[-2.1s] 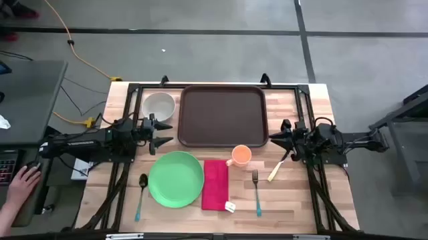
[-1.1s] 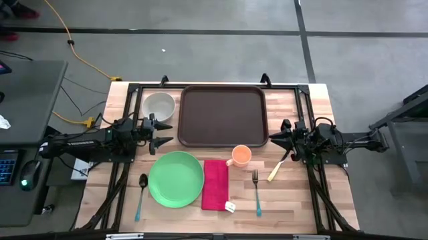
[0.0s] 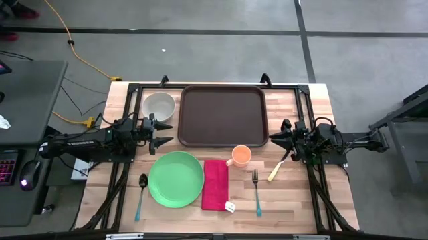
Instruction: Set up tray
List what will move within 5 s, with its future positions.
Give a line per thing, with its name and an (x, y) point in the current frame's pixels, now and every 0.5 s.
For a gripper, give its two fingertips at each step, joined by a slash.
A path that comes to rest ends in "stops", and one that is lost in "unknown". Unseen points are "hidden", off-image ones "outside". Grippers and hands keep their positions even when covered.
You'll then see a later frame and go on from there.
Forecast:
robot's left gripper: (172, 127)/(173, 139) (172, 127)/(173, 139) (172, 128)/(173, 138) (173, 128)/(173, 138) (173, 128)/(173, 138) (173, 128)/(173, 138) (173, 129)/(173, 139) (172, 125)/(172, 134) (167, 122)/(168, 131) (161, 127)/(164, 135) (160, 128)/(163, 136)
robot's right gripper: (271, 140)/(270, 138) (271, 140)/(270, 138) (271, 140)/(270, 137) (270, 135)/(269, 133) (270, 131)/(270, 129) (270, 131)/(270, 129) (270, 130)/(270, 127) (270, 129)/(270, 127) (271, 128)/(271, 126) (273, 124)/(273, 122) (260, 127)/(260, 124)

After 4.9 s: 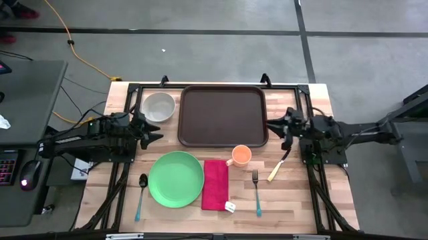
robot's left gripper: (160, 128)/(163, 136) (160, 128)/(163, 136) (160, 129)/(163, 135) (160, 128)/(163, 134) (159, 127)/(163, 132) (165, 130)/(170, 133) (171, 133)/(176, 136) stops
robot's right gripper: (263, 125)/(264, 123) (249, 134)/(250, 131) (246, 145)/(248, 142) (245, 146)/(247, 143) (245, 147)/(247, 144) (247, 148)/(249, 145) (252, 150)/(254, 147) (251, 146)/(253, 142) (250, 150)/(252, 147) (249, 152)/(253, 146) (246, 153)/(252, 146)

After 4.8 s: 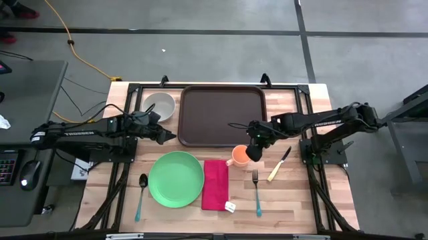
orange mug: (241, 156) (241, 156) (241, 156) (241, 155) (241, 154) (228, 149) (220, 139) (217, 133) (214, 123) (212, 116) (209, 117)
robot's left gripper: (171, 132)/(176, 136) (171, 132)/(176, 136) (171, 132)/(176, 136) (170, 131)/(176, 135) (170, 131)/(176, 135) (171, 131)/(176, 134) (179, 122)/(181, 126) (185, 118)/(187, 124) (192, 111)/(197, 120) (200, 106)/(207, 115) (197, 105)/(205, 113)
robot's right gripper: (248, 153)/(253, 145) (246, 156)/(253, 149) (245, 155)/(251, 149) (246, 150)/(248, 148) (245, 148)/(245, 148) (235, 148)/(235, 148) (227, 129)/(227, 129) (223, 129)/(223, 129) (223, 117)/(223, 117) (221, 111)/(221, 111) (219, 111)/(219, 111)

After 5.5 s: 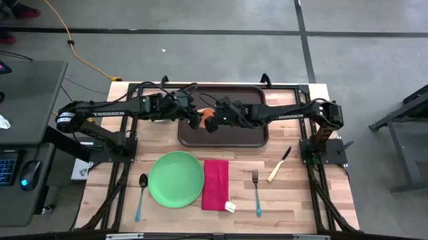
orange mug: (206, 119) (205, 117) (203, 117) (201, 116) (199, 116) (199, 118) (199, 118) (199, 115) (199, 112) stops
robot's left gripper: (195, 106)/(203, 113) (194, 106)/(202, 114) (193, 104)/(202, 111) (192, 107)/(197, 111) (194, 103)/(197, 107) (190, 102)/(193, 106) (188, 105)/(191, 108) (187, 105)/(191, 107) (192, 103)/(196, 106) stops
robot's right gripper: (213, 113)/(213, 113) (211, 112)/(211, 112) (212, 110)/(212, 110) (209, 112)/(209, 112) (207, 111)/(207, 111) (204, 113)/(204, 113) (206, 114)/(206, 114) (207, 111)/(207, 111) (208, 109)/(208, 109) (207, 106)/(207, 106) (208, 105)/(208, 105)

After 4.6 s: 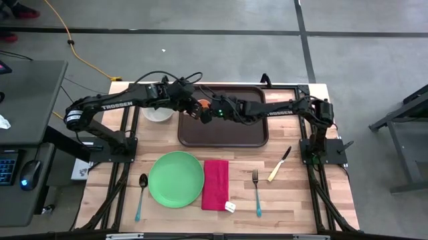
orange mug: (199, 110) (198, 111) (197, 112) (198, 112) (198, 112) (199, 111) (199, 111) (200, 109) (199, 101) (195, 105) (193, 103)
robot's left gripper: (194, 105)/(198, 107) (194, 105)/(198, 108) (194, 105)/(196, 106) (195, 106)/(197, 108) (195, 107)/(197, 109) (196, 108)/(198, 109) (196, 109)/(198, 110) (196, 107)/(198, 109) (183, 101)/(185, 102) (180, 103)/(181, 105) (181, 110)/(182, 111)
robot's right gripper: (207, 105)/(207, 105) (207, 106)/(207, 106) (205, 107)/(205, 107) (205, 107)/(205, 107) (205, 107)/(205, 107) (206, 106)/(206, 106) (207, 105)/(207, 105) (208, 102)/(208, 102) (207, 95)/(207, 95) (202, 98)/(202, 98) (202, 97)/(202, 97)

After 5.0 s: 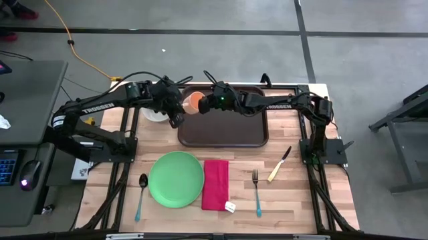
robot's left gripper: (181, 110)/(182, 111) (182, 110)/(183, 111) (180, 108)/(181, 110) (180, 105)/(180, 107) (182, 105)/(183, 107) (179, 107)/(180, 109) (174, 104)/(177, 111) (180, 101)/(184, 109) (184, 105)/(186, 108) (184, 103)/(185, 106) (181, 103)/(182, 106)

